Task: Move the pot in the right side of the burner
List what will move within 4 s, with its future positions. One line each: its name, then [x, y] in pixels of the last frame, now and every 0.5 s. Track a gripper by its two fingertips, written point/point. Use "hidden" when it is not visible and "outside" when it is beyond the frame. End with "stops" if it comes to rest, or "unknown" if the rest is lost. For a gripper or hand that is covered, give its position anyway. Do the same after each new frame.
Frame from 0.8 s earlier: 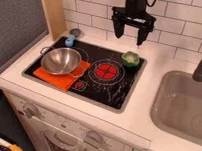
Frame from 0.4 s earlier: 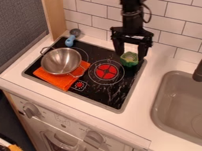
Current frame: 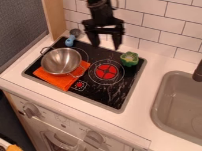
steel pot with two handles: [62, 61] [63, 61] [63, 60] [62, 59] [71, 67] [81, 77] [91, 86] [100, 91] [105, 94]
black robot gripper: [96, 47]/[116, 49] [83, 53]/[103, 56] [75, 58]/[92, 61] [75, 63]/[85, 65] [83, 70]/[91, 73] [93, 77]/[99, 81] [102, 83]/[110, 88] [111, 86]/[125, 92] [116, 88]/[134, 94]

